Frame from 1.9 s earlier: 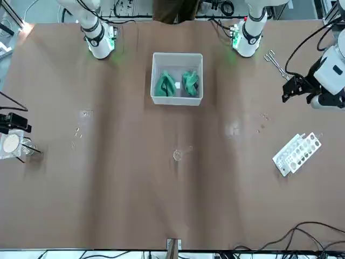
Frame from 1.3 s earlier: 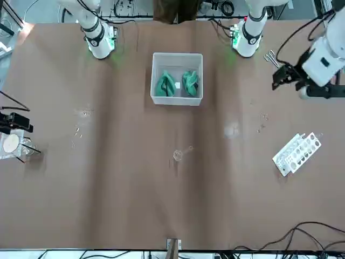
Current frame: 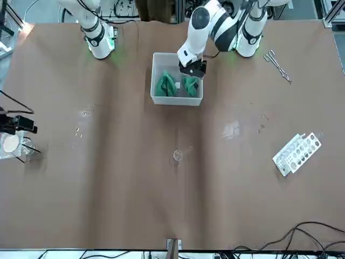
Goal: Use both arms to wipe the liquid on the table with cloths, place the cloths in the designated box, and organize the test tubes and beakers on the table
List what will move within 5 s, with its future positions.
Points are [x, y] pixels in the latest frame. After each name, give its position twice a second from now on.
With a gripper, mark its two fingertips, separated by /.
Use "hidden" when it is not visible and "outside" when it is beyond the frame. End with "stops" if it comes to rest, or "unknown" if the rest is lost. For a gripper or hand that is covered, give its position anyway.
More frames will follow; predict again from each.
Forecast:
green cloth: [165, 85] [165, 85] [165, 85] [166, 85] [166, 86] [166, 87] [166, 89] [166, 90] [166, 90] [162, 93] [135, 111]
green cloth: [190, 83] [190, 85] [190, 86] [193, 92] [196, 98] [203, 104] [227, 113] [231, 115] [224, 114] [232, 112] [256, 110]
left gripper: [32, 131]/[30, 133] [63, 137]/[60, 141] [110, 126]/[107, 133] [131, 111]/[126, 117] [152, 96]/[146, 101] [169, 83]/[162, 88] [170, 82]/[163, 84] [170, 83]/[164, 83] [170, 84]/[165, 85] [165, 86]/[161, 87] [137, 104]/[134, 105]
right gripper: [185, 76]/[197, 78] [184, 78]/[195, 80] [187, 88]/[191, 89] [191, 93]/[195, 94] [194, 98]/[198, 99] [202, 104]/[206, 106] [228, 115]/[230, 117] [232, 118]/[234, 121] [225, 116]/[227, 119] [233, 115]/[235, 118] [257, 112]/[258, 115]

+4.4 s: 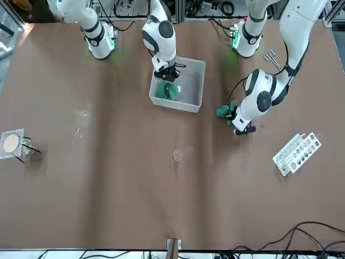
green cloth: [167, 90] [143, 107] [104, 128] [80, 131] [73, 137] [83, 141] [78, 142] [79, 151] [87, 145] [68, 137] [79, 130]
green cloth: [227, 112] [251, 112] [275, 99] [269, 103] [237, 122] [223, 135] [233, 133] [264, 113] [282, 97] [277, 86] [246, 79]
left gripper: [169, 83]/[166, 84] [146, 99]/[142, 100] [103, 121]/[101, 124] [77, 124]/[76, 127] [71, 131]/[70, 134] [80, 135]/[78, 138] [74, 136]/[72, 139] [76, 144]/[74, 146] [82, 139]/[81, 142] [62, 130]/[60, 133] [74, 122]/[72, 125]
right gripper: [229, 115]/[230, 118] [252, 114]/[253, 118] [277, 101]/[278, 104] [270, 105]/[271, 108] [236, 125]/[237, 129] [223, 138]/[225, 142] [234, 136]/[236, 139] [266, 115]/[268, 119] [285, 98]/[286, 101] [279, 88]/[281, 91] [246, 81]/[249, 84]

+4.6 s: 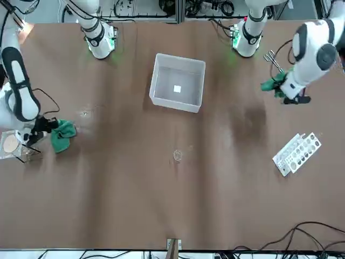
green cloth: [63, 135] [83, 128] [103, 121] [130, 106] [162, 85] [170, 83] [171, 86] [172, 89] stops
green cloth: [275, 85] [239, 78] [202, 71] [192, 85] [191, 87] stops
left gripper: [56, 128]/[54, 131] [78, 120]/[76, 123] [100, 112]/[98, 115] [130, 97]/[128, 100] [163, 75]/[160, 76] [160, 86]/[154, 92] [149, 105]/[140, 117] [138, 125]/[126, 142] [146, 129]/[138, 148] [155, 133]/[150, 154] [162, 139]/[160, 160]
right gripper: [277, 86]/[279, 89] [239, 80]/[241, 82] [200, 74]/[203, 75] [191, 84]/[195, 87] [196, 102]/[202, 108] [195, 117]/[201, 123] [191, 131]/[196, 138] [188, 145]/[192, 153] [189, 146]/[192, 151] stops

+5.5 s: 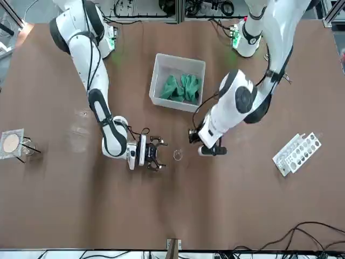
clear glass test tube: [188, 145] [219, 136] [261, 136] [295, 137] [318, 136] [318, 137] [316, 139] stops
small glass beaker: [177, 155] [178, 154] [179, 154] [179, 154] [179, 153] [172, 158] [146, 164] [107, 161] [68, 158] [26, 139] [11, 125]
left gripper: [168, 145]/[165, 166] [177, 141]/[175, 161] [180, 141]/[178, 161] [181, 144]/[179, 162] [182, 148]/[181, 160] [178, 154]/[175, 165] [153, 160]/[150, 170] [115, 156]/[113, 166] [77, 153]/[77, 162] [37, 135]/[36, 144] [22, 125]/[20, 133]
right gripper: [193, 140]/[195, 142] [223, 131]/[225, 134] [265, 131]/[266, 134] [300, 132]/[302, 135] [323, 129]/[325, 132] [323, 132]/[325, 135] [320, 135]/[323, 138] [321, 137]/[324, 141] [321, 138]/[325, 143] [309, 120]/[312, 125] [308, 101]/[311, 107]

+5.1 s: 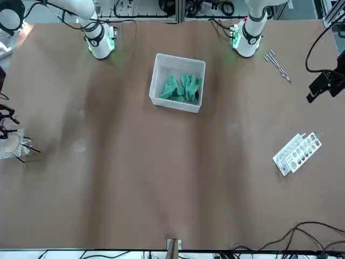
small glass beaker: [9, 122] [7, 128] [6, 133] [7, 137] [9, 138] [8, 138] [7, 137] [6, 137] [6, 137] [6, 137] hidden
left gripper: [19, 122]/[17, 131] [17, 128]/[15, 136] [15, 134]/[13, 142] [17, 134]/[12, 147] [20, 131]/[11, 150] outside outside outside outside [34, 131]/[24, 155] [58, 147]/[45, 162]
right gripper: [307, 98]/[310, 103] [299, 99]/[301, 104] [290, 99]/[292, 104] [287, 101]/[289, 105] [289, 103]/[290, 107] [288, 104]/[290, 108] [288, 105]/[289, 109] [287, 106]/[289, 110] stops

